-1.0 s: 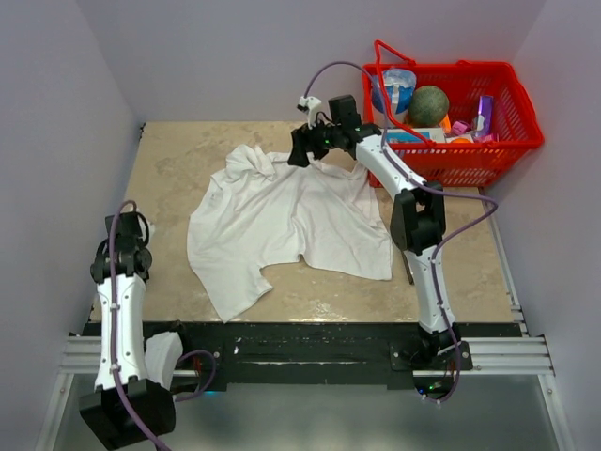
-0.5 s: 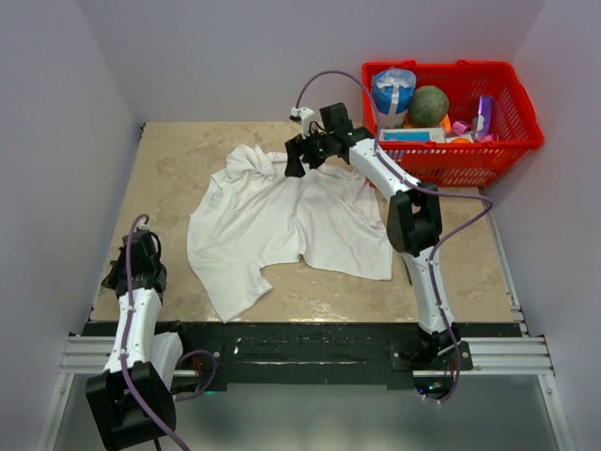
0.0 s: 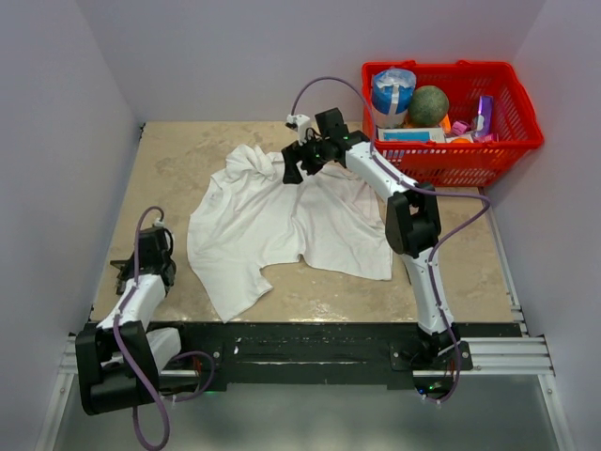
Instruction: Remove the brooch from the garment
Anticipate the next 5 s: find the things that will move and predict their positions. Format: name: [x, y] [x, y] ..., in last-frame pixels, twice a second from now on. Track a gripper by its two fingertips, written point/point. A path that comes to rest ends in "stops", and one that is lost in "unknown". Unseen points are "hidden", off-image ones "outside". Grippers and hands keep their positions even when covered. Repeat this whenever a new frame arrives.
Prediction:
robot's left gripper: [119, 276]/[119, 276] [131, 274]/[131, 274] [127, 270]/[127, 270] [127, 271]/[127, 271] [128, 271]/[128, 271] [128, 271]/[128, 271] [129, 272]/[129, 272] [129, 273]/[133, 275] [130, 276]/[138, 280] [148, 258]/[160, 263] [177, 193]/[204, 203]

